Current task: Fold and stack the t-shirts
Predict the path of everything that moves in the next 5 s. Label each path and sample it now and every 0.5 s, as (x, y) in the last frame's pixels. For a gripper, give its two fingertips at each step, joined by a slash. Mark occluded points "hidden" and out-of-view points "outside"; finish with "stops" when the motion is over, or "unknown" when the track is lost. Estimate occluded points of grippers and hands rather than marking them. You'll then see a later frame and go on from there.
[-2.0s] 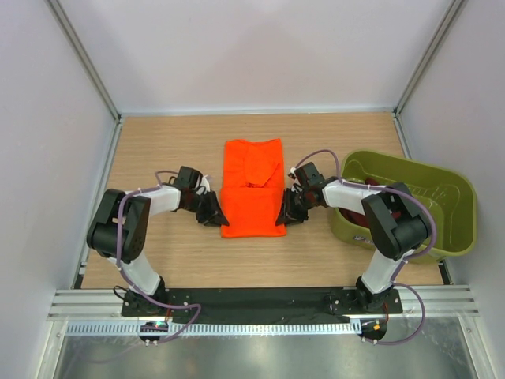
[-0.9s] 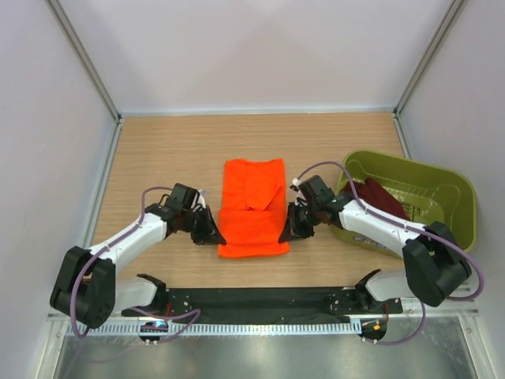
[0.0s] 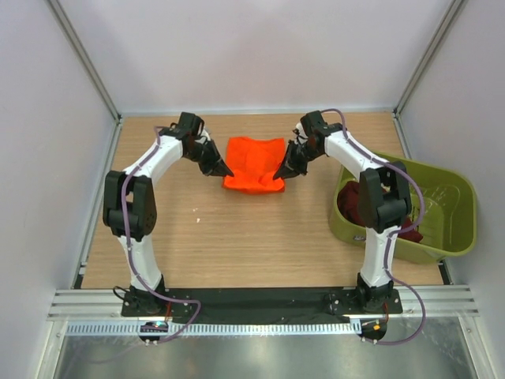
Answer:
orange t-shirt: (255, 165) (256, 153) (253, 180) (254, 210) (255, 216) (258, 205) (254, 199) stops
robot's left gripper: (233, 175)/(233, 175) (236, 165)/(236, 165) (226, 211)/(226, 211) (222, 244)/(222, 244) (228, 232)/(228, 232) (235, 207)/(236, 206) (206, 183)/(220, 169) (218, 190)/(229, 186) (219, 186)/(231, 182) (225, 186)/(229, 184) (226, 178)/(226, 178)
robot's right gripper: (276, 178)/(276, 178) (276, 162)/(276, 162) (281, 202)/(281, 202) (284, 239)/(284, 240) (284, 235)/(284, 235) (282, 204)/(284, 206) (271, 164)/(285, 171) (275, 184)/(291, 185) (273, 174)/(284, 174) (269, 174)/(276, 175) (272, 170)/(272, 170)

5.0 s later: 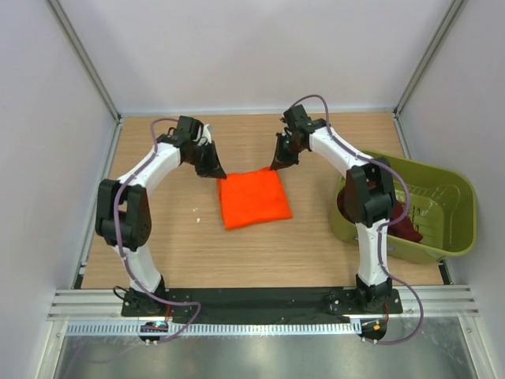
orange t-shirt: (253, 198) (251, 188) (250, 184) (248, 178) (247, 172) (244, 169) (240, 166) (238, 163) (238, 163) (238, 178) (236, 209)
robot's left gripper: (226, 176)/(226, 176) (226, 170)/(226, 170) (227, 163)/(227, 163) (224, 160)/(224, 160) (221, 155)/(221, 155) (212, 152)/(212, 152) (212, 153)/(213, 153) (205, 150)/(216, 143) (213, 135)/(218, 133) (234, 170)/(237, 169) (238, 215)/(241, 214)
robot's right gripper: (272, 168)/(272, 168) (271, 157)/(271, 157) (270, 157)/(270, 157) (272, 149)/(272, 149) (268, 140)/(268, 140) (256, 136)/(256, 136) (255, 139)/(255, 139) (257, 130)/(264, 134) (265, 132)/(276, 136) (266, 135)/(279, 138) (262, 180)/(274, 182)

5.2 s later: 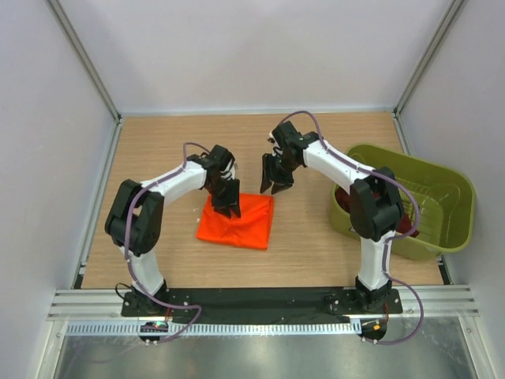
orange t-shirt: (236, 220) (236, 220) (236, 220) (243, 210) stops
robot's left gripper: (233, 216)/(240, 215) (227, 197)/(229, 196) (224, 194)/(226, 194) (223, 191)/(227, 189) (222, 191)/(224, 190) (231, 223)/(231, 223) (227, 227)/(228, 226) (226, 195)/(227, 194) (228, 203)/(228, 202) (223, 205)/(224, 204) (226, 196)/(230, 194)
robot's right gripper: (262, 191)/(272, 192) (261, 199)/(262, 199) (266, 207)/(266, 207) (272, 183)/(272, 183) (247, 188)/(248, 189) (240, 197)/(240, 197) (243, 195)/(243, 195) (243, 219)/(243, 219) (256, 236)/(256, 236) (271, 229)/(271, 229) (273, 223)/(273, 223)

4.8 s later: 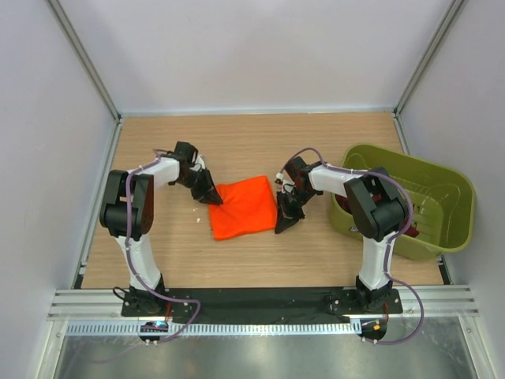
orange t-shirt: (243, 208) (245, 208) (245, 207) (244, 207) (244, 207) (245, 207) (239, 204) (206, 189) (169, 166) (153, 150) (146, 142)
robot's left gripper: (221, 203)/(223, 202) (244, 212)/(245, 211) (241, 227)/(243, 226) (214, 193)/(227, 185) (202, 194)/(219, 191) (210, 194)/(220, 193) (220, 193)/(220, 193) (182, 171)/(182, 171) (143, 148)/(143, 148) (126, 127)/(126, 127) (134, 122)/(134, 122)
robot's right gripper: (277, 232)/(277, 232) (270, 204)/(270, 204) (273, 198)/(273, 198) (275, 203)/(275, 203) (280, 209)/(281, 209) (282, 214)/(283, 214) (282, 216)/(282, 216) (281, 214)/(282, 214) (293, 218)/(293, 218) (299, 215)/(300, 215) (296, 215)/(296, 215)

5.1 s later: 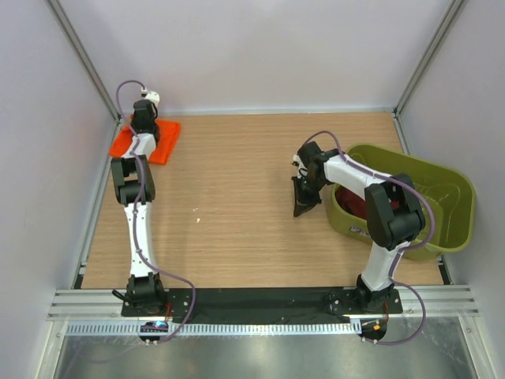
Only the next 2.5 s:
robot's left gripper: (134, 121)/(134, 121) (127, 119)/(132, 119) (119, 106)/(142, 105) (149, 111)/(180, 108) (239, 204)/(266, 212) (229, 225)/(250, 223)
robot's right gripper: (296, 214)/(296, 214) (295, 210)/(296, 210) (296, 201)/(296, 201) (294, 201)/(294, 201) (286, 218)/(291, 218) (282, 228)/(300, 232)

